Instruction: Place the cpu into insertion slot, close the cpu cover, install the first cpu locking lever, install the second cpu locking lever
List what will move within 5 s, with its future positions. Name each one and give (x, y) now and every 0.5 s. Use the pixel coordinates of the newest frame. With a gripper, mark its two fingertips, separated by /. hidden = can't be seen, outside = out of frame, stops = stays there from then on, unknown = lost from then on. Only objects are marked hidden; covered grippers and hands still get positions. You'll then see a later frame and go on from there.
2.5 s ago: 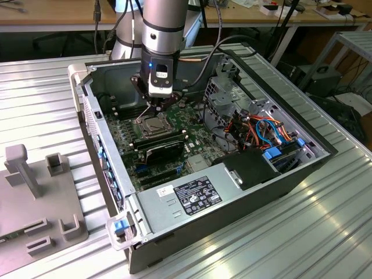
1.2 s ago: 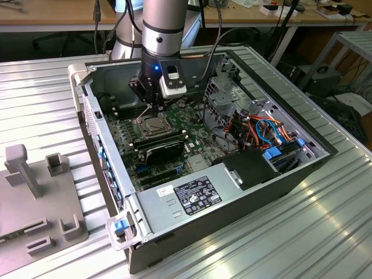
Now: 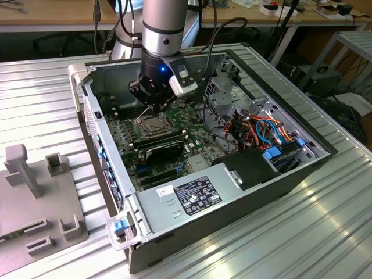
gripper: (155, 114)/(155, 114) (154, 114)/(154, 114) (151, 113)/(151, 113) (150, 112)/(150, 112) (148, 111)/(148, 111) (147, 111)/(147, 111) (146, 110)/(146, 110) stops

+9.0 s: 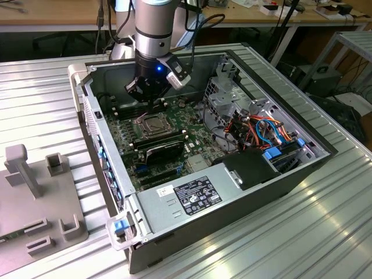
gripper: (149, 109)/(149, 109) (151, 109)/(150, 109) (152, 109)/(152, 109) (154, 109)/(154, 109) (155, 110)/(155, 110) stops

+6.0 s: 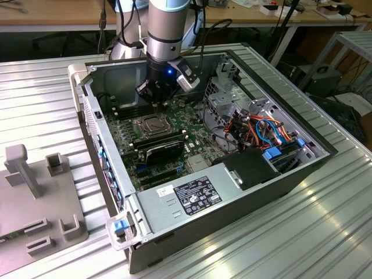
gripper: (158, 110)/(158, 110) (158, 110)/(158, 110) (158, 111)/(158, 111) (158, 111)/(158, 111) (159, 112)/(159, 112) (160, 113)/(159, 113) (160, 110)/(160, 110) (161, 111)/(160, 111) (163, 114)/(162, 114) stops

